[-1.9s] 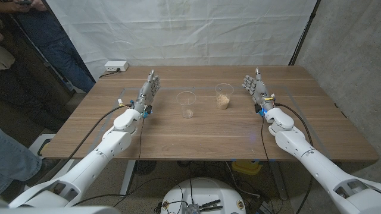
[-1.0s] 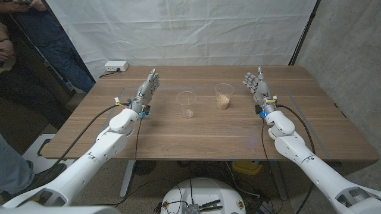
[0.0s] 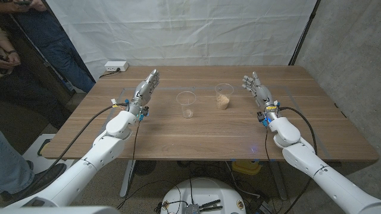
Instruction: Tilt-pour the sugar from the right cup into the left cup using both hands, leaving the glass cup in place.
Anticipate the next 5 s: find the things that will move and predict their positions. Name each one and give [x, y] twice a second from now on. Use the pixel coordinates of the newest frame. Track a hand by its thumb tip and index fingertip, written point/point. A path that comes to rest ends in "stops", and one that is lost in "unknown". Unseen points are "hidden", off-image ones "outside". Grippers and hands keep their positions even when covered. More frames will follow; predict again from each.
left robot hand: [155, 70]/[158, 72] [157, 72]/[159, 74] [158, 74]/[161, 74] [160, 74]/[162, 75] [160, 73]/[162, 75] [160, 73]/[162, 75] [158, 74]/[161, 75] [156, 76]/[159, 78] [155, 77]/[158, 78] [156, 78]/[157, 79] [162, 84]/[157, 81]
right robot hand: [254, 73]/[245, 76] [245, 78]/[243, 81] [233, 92]/[243, 81] [229, 97]/[240, 84] [227, 100]/[238, 86] [224, 101]/[235, 88] [220, 101]/[230, 87] [217, 100]/[226, 87] [216, 99]/[223, 88] [217, 97]/[223, 89] [219, 93]/[224, 85]

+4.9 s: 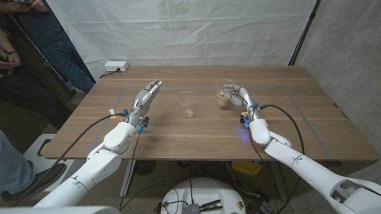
left robot hand: [161, 82]/[157, 80] [166, 90]/[157, 83] [170, 97]/[158, 86] [174, 102]/[160, 88] [179, 104]/[163, 88] [183, 106]/[169, 89] [186, 109]/[171, 91] [188, 110]/[174, 93] [190, 110]/[176, 94] [192, 109]/[179, 94] [193, 108]/[183, 94]

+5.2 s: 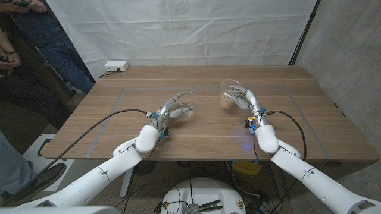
clear plastic cup: [230, 93] [230, 94] [229, 95] [229, 96] [228, 92] [226, 89] [224, 85] [223, 83] [219, 81] [214, 81] [209, 81]
left robot hand: [194, 108]/[184, 93] [195, 106]/[186, 93] [194, 108]/[186, 95] [192, 109]/[185, 96] [189, 109]/[182, 97] [188, 106]/[180, 97] stops
right robot hand: [224, 94]/[230, 86] [224, 95]/[230, 87] [224, 96]/[229, 88] [224, 96]/[229, 89] [223, 93]/[228, 85] [221, 91]/[226, 81] [218, 89]/[224, 78] [217, 87]/[222, 75] [213, 86]/[219, 73] [208, 87]/[214, 73] [204, 87]/[210, 73]

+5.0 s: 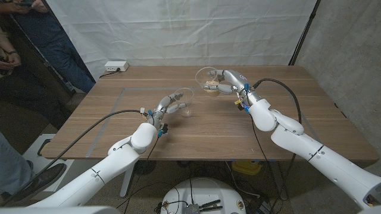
clear plastic cup: [209, 81] [203, 82] [200, 83] [199, 84] [199, 84] [200, 86] [201, 87] [201, 88] [200, 89] [198, 90] [196, 91]
right robot hand: [204, 87]/[210, 73] [199, 89]/[204, 74] [196, 90]/[201, 75] [195, 91]/[200, 76] [195, 91]/[200, 76] [196, 93]/[200, 78] [197, 96]/[200, 80] [198, 99]/[199, 81] [197, 100]/[197, 83] [197, 100]/[195, 84] [197, 99]/[194, 85]

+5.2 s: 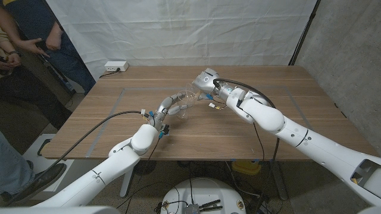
clear plastic cup: [196, 92] [195, 91] [194, 90] [194, 90] [193, 90] [191, 88] stops
right robot hand: [196, 99]/[193, 85] [196, 98]/[192, 84] [196, 96]/[190, 83] [196, 96]/[189, 84] [195, 96]/[188, 84] [194, 94]/[186, 83] stops

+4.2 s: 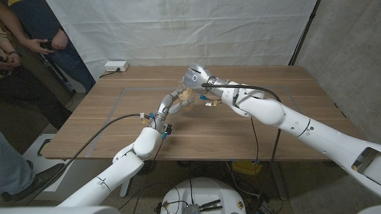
clear plastic cup: [190, 87] [190, 87] [190, 86] [190, 84] [189, 79] [189, 75] [193, 71] [203, 72] [213, 73] [220, 78] [226, 83]
clear plastic cup: [186, 97] [186, 97] [186, 97] [186, 96] [185, 96] [185, 95] [183, 94] [180, 94] [177, 93] [176, 94] [174, 95]
left robot hand: [194, 100]/[185, 89] [193, 101]/[185, 89] [193, 101]/[185, 90] [192, 101]/[184, 90] [192, 100]/[184, 90] [191, 100]/[183, 90] [188, 100]/[181, 90] [186, 98]/[178, 88] [183, 97]/[176, 87] [182, 97]/[174, 88] [180, 97]/[172, 89]
right robot hand: [194, 93]/[185, 81] [194, 92]/[184, 81] [194, 92]/[184, 81] [193, 90]/[184, 78] [192, 86]/[184, 73] [191, 82]/[185, 68] [192, 78]/[192, 62] [200, 77]/[203, 64] [208, 77]/[214, 66] [214, 81]/[220, 71] [221, 84]/[226, 76]

